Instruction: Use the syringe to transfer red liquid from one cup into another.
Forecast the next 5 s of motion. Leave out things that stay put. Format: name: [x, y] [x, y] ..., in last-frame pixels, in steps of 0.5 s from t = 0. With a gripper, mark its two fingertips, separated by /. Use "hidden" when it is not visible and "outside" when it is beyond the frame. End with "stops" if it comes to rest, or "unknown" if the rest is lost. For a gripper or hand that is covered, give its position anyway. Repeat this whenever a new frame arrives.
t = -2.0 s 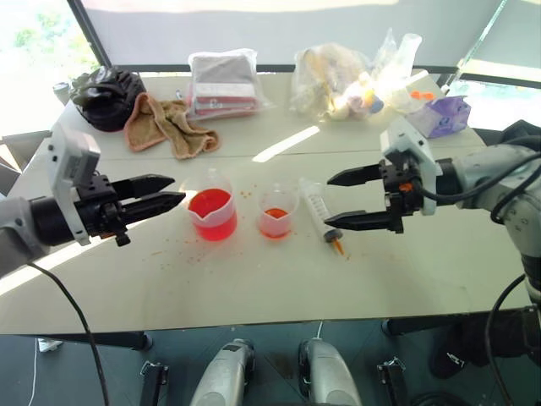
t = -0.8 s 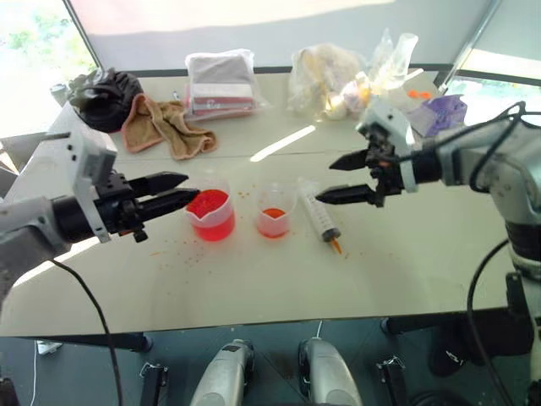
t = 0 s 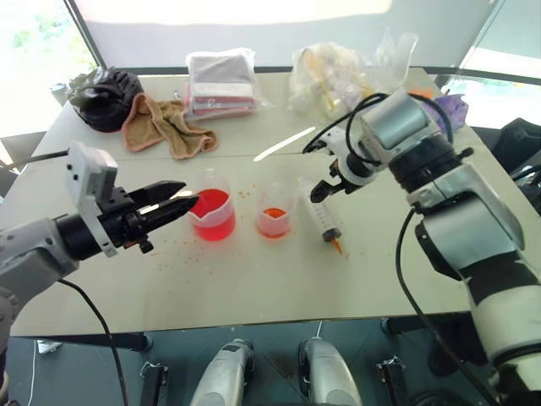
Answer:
clear syringe with orange tip: [320, 214] [329, 211] [277, 153] [224, 95] [184, 117] [182, 162] [184, 176] [186, 182] [189, 183] [189, 176] [188, 170]
left gripper: [200, 196]/[187, 184] [195, 196]/[181, 184] [173, 155]/[160, 146] [151, 115]/[139, 107] [141, 105]/[129, 96] [141, 123]/[128, 114] [150, 141]/[136, 132] [167, 151]/[160, 138] [175, 153]/[171, 140] [174, 143]/[171, 132] [173, 133]/[170, 123]
right gripper: [312, 200]/[332, 176] [312, 206]/[335, 195] [257, 148]/[282, 131] [201, 89]/[229, 68] [162, 116]/[187, 96] [161, 162]/[185, 145] [165, 177]/[186, 159] [166, 183]/[187, 164] [170, 186]/[190, 166] [170, 179]/[191, 160] [168, 173]/[190, 155]

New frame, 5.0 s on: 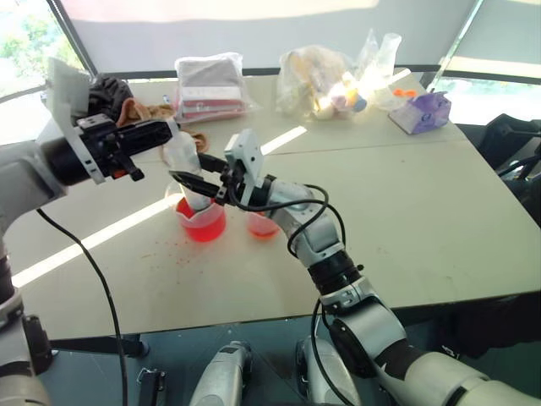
clear syringe with orange tip: [188, 170] [187, 170] [185, 172] [180, 178] [172, 166] [176, 148] [226, 95] [254, 142] [258, 148] [256, 150] [257, 154]
left gripper: [173, 133]/[170, 123] [172, 129]/[169, 119] [170, 131]/[167, 120] [172, 142]/[164, 129] [150, 164]/[138, 154] [138, 174]/[123, 166] [157, 167]/[145, 159] [200, 133]/[188, 124] [260, 127]/[251, 114] [256, 120]/[247, 109] [259, 118]/[249, 110]
right gripper: [168, 173]/[190, 155] [170, 175]/[191, 157] [169, 180]/[189, 162] [162, 190]/[183, 171] [154, 177]/[177, 157] [159, 157]/[182, 138] [205, 102]/[232, 84] [236, 148]/[260, 133] [238, 154]/[261, 139] [237, 156]/[259, 141] [237, 160]/[260, 144]

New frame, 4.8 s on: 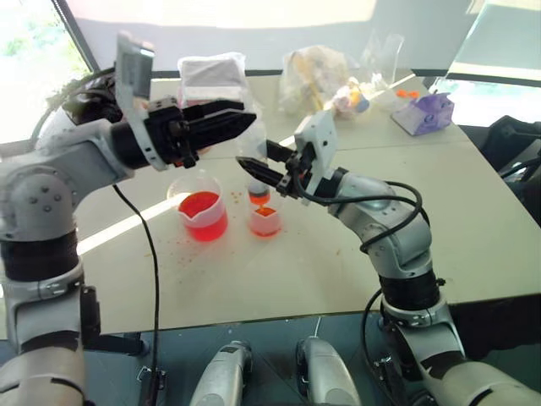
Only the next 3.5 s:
clear syringe with orange tip: [255, 152] [260, 156] [263, 158] [265, 159] [264, 150] [267, 113] [317, 124] [329, 205]
left gripper: [257, 116]/[245, 106] [263, 121]/[255, 115] [268, 127]/[261, 122] [274, 133]/[266, 125] [251, 127]/[242, 118] [196, 134]/[186, 125] [202, 172]/[191, 161] [200, 193]/[188, 180]
right gripper: [235, 158]/[258, 143] [240, 162]/[263, 147] [244, 162]/[266, 148] [247, 161]/[268, 147] [245, 151]/[268, 136] [248, 114]/[274, 98] [301, 110]/[324, 103] [312, 193]/[326, 173]

